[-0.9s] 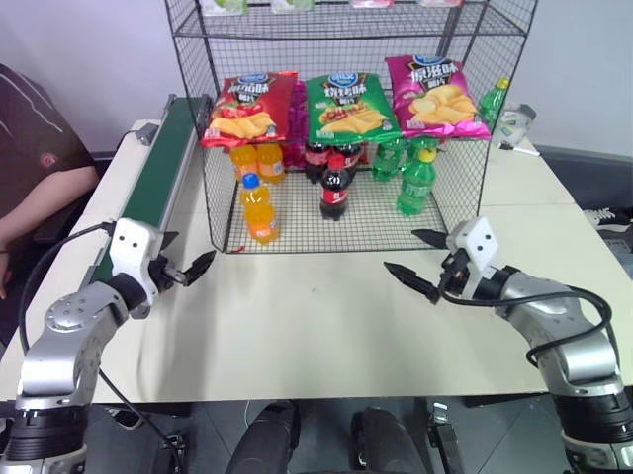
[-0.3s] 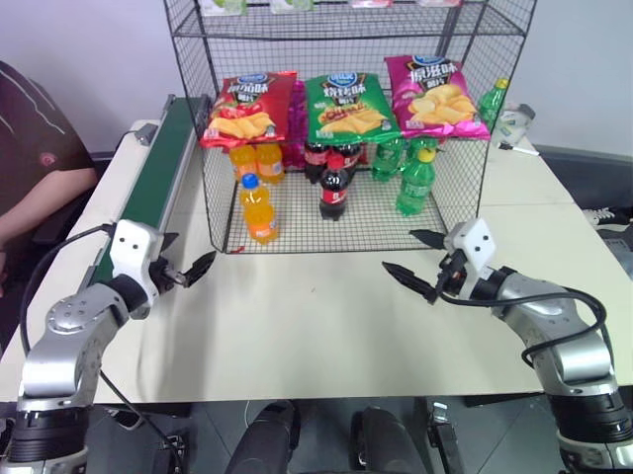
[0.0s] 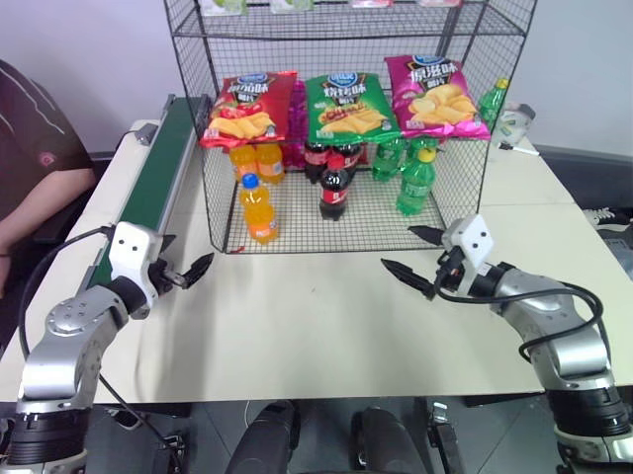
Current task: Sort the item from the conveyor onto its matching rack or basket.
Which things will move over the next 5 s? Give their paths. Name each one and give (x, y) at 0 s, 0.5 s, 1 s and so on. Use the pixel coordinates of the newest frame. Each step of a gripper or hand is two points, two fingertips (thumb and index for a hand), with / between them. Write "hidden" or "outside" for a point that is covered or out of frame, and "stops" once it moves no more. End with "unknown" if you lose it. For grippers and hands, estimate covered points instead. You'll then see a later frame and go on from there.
orange soda bottle with blue cap: (258, 210) (258, 210) (258, 210) (186, 160) (152, 91) (166, 84) (167, 90) (162, 99) (156, 111) (150, 123) (144, 137)
left gripper: (176, 236)/(214, 253) (162, 234)/(203, 248) (136, 241)/(185, 249) (115, 241)/(168, 243) (104, 243)/(160, 243) (100, 238)/(157, 238) (100, 231)/(156, 230) (100, 235)/(156, 233) (99, 240)/(155, 240) (94, 236)/(150, 237) (99, 232)/(155, 232)
right gripper: (380, 259)/(408, 228) (380, 252)/(408, 222) (370, 248)/(401, 221) (358, 241)/(391, 215) (354, 239)/(388, 215) (351, 235)/(385, 211) (347, 231)/(380, 207) (344, 231)/(377, 208) stops
hand on the right: outside (59, 168)/(81, 163) (206, 177)/(230, 171) (166, 113)/(189, 107) (138, 63)/(154, 56) (150, 52)/(165, 42) outside outside outside outside outside
hand on the left: (6, 278)/(2, 299) (10, 283)/(8, 307) (12, 284)/(14, 310) (13, 284)/(16, 308) (7, 284)/(9, 307) (7, 283)/(10, 306) stops

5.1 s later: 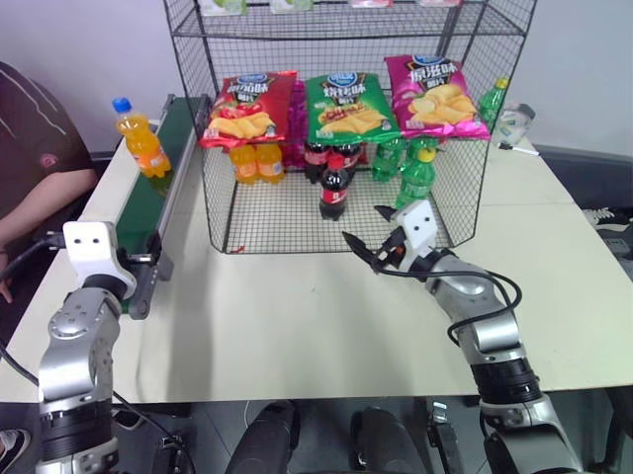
orange soda bottle with blue cap: (142, 140) (134, 156) (127, 170) (118, 185) (106, 209) (97, 232) (105, 215) (232, 196) (264, 200) stops
left gripper: (100, 231)/(156, 231) (99, 228)/(156, 227) (94, 225)/(151, 224) (82, 223)/(141, 222) (72, 216)/(129, 215) (73, 211)/(114, 211) (80, 196)/(120, 196) (211, 180)/(255, 187) (251, 187)/(280, 189) (249, 191)/(276, 192) (239, 185)/(280, 185)
right gripper: (341, 231)/(374, 206) (341, 231)/(374, 206) (341, 229)/(373, 204) (340, 229)/(372, 205) (340, 230)/(371, 205) (339, 230)/(371, 205) (332, 238)/(360, 208) (335, 247)/(363, 216) (339, 246)/(368, 215) stops

